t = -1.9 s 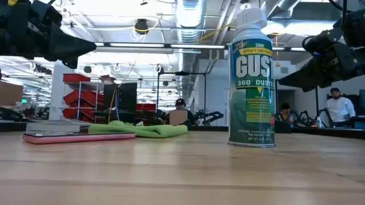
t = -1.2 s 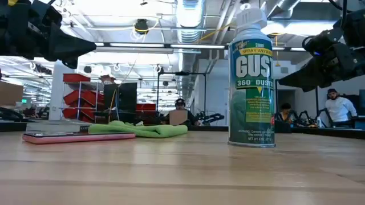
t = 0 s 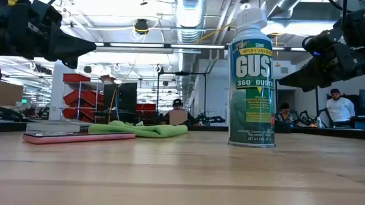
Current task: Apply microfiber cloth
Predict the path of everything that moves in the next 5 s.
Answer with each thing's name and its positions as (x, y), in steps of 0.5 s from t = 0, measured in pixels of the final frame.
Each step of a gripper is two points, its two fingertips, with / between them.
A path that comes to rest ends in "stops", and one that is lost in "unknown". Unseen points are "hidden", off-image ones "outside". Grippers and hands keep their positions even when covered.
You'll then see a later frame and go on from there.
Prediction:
left gripper: (96, 46)/(94, 47) (96, 39)/(94, 40) (95, 32)/(94, 34) (98, 37)/(96, 38) (105, 58)/(103, 59) (94, 84)/(92, 84) (79, 107)/(77, 106) (69, 128)/(67, 126) (65, 132)/(60, 131) (63, 133)/(56, 132) (63, 134)/(55, 132)
right gripper: (278, 81)/(280, 83) (278, 81)/(280, 83) (278, 81)/(280, 83) (278, 81)/(280, 83) (278, 81)/(280, 83) (278, 81)/(280, 83) (278, 81)/(280, 83) (279, 79)/(281, 80) (278, 48)/(279, 50) (276, 25)/(278, 27) (275, 35)/(277, 37)

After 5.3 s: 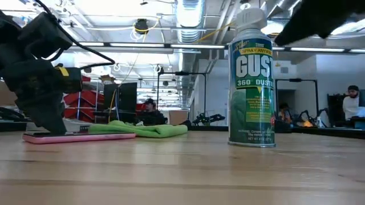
green air duster can: (252, 80) (252, 80) (252, 80) (246, 85) (244, 88) stops
left gripper: (62, 134)/(55, 132) (62, 134)/(55, 132) (61, 136)/(54, 133) (62, 136)/(55, 133) (73, 133)/(45, 130) (67, 135)/(38, 133) stops
right gripper: (275, 41)/(277, 43) (265, 82)/(267, 84) (257, 129)/(259, 130) (249, 133)/(251, 133) (254, 121)/(257, 121) (224, 74)/(227, 76) (194, 88)/(197, 91) (175, 88)/(178, 90) (135, 111)/(138, 113) (116, 132)/(119, 133) (114, 134)/(117, 134)

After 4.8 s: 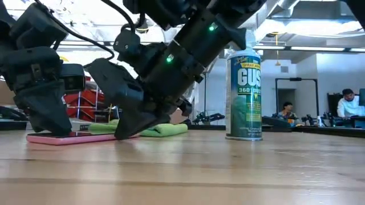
phone in pink case: (83, 138) (82, 137) (82, 137) (79, 135) (78, 134) (83, 124) (80, 122) (81, 116) (85, 109) (89, 99) (95, 87)
left gripper: (67, 134)/(38, 133) (64, 135)/(36, 133) (64, 135)/(35, 133) (63, 135)/(35, 134) (63, 134)/(36, 135) (60, 120)/(42, 121) (56, 114)/(48, 117) (62, 111)/(56, 113) (70, 107)/(64, 109) (78, 101)/(72, 104) (86, 87)/(81, 89)
right gripper: (116, 136)/(119, 137) (112, 130)/(115, 131) (117, 127)/(120, 128) (95, 138)/(98, 139) (89, 138)/(92, 139) (85, 139)/(88, 139) (84, 139)/(87, 140) (95, 116)/(98, 117) (109, 87)/(112, 88) (127, 50)/(130, 51) (215, 19)/(218, 21)

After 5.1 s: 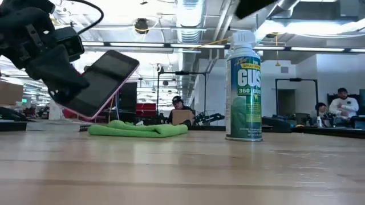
phone in pink case: (96, 85) (117, 67) (119, 68) (120, 70) (121, 70) (123, 70) (130, 69) (144, 63) (152, 59) (152, 58) (148, 57)
left gripper: (88, 84)/(83, 87) (109, 71)/(106, 72) (111, 73)/(107, 74) (113, 75)/(109, 76) (115, 75)/(111, 76) (117, 75)/(114, 76) (125, 75)/(122, 76) (140, 69)/(136, 70) (148, 65)/(145, 66) (148, 65)/(145, 66) (144, 64)/(141, 65)
right gripper: (236, 15)/(238, 17) (298, 13)/(301, 15) (292, 8)/(295, 10) (287, 4)/(289, 5) (293, 1)/(295, 2) outside (247, 24)/(250, 25) (239, 23)/(241, 24) (231, 25)/(233, 26) (229, 29)/(231, 31) (230, 30)/(233, 31)

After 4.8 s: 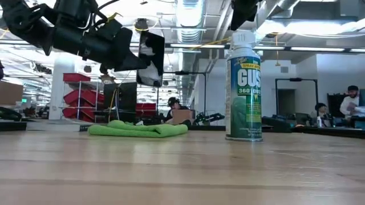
phone in pink case: (151, 59) (144, 54) (141, 52) (140, 53) (140, 53) stops
left gripper: (147, 65)/(144, 67) (140, 61)/(137, 62) (137, 59)/(134, 61) (137, 60)/(134, 61) (137, 60)/(134, 61) (137, 61)/(134, 62) (137, 61)/(134, 63) stops
right gripper: (231, 29)/(233, 30) (230, 30)/(232, 31) (229, 33)/(232, 35) (227, 35)/(229, 36) (224, 36)/(227, 37) (224, 35)/(226, 36) (218, 24)/(220, 25) (217, 22)/(220, 23) (220, 24)/(222, 25) (222, 29)/(224, 30) (221, 38)/(223, 39)

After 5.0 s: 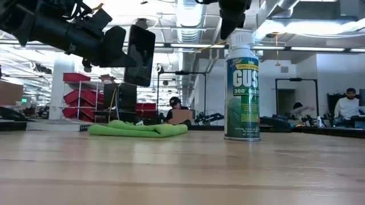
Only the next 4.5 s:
phone in pink case: (140, 56) (140, 56) (140, 56) (140, 56) (140, 56) (140, 57) (139, 60) (140, 55) (127, 55) (111, 62)
left gripper: (137, 64)/(133, 65) (137, 64)/(133, 66) (137, 64)/(133, 66) (137, 64)/(133, 66) (137, 64)/(133, 66) (137, 65)/(133, 67) (135, 68)/(132, 70) (135, 63)/(131, 65) (121, 63)/(117, 64) (104, 70)/(101, 71)
right gripper: (221, 38)/(223, 39) (222, 37)/(224, 38) (222, 36)/(225, 38) (224, 36)/(226, 37) (227, 36)/(229, 38) (229, 28)/(232, 30) (256, 29)/(259, 30) (273, 45)/(276, 47) (207, 85)/(210, 87) (148, 112)/(150, 113)

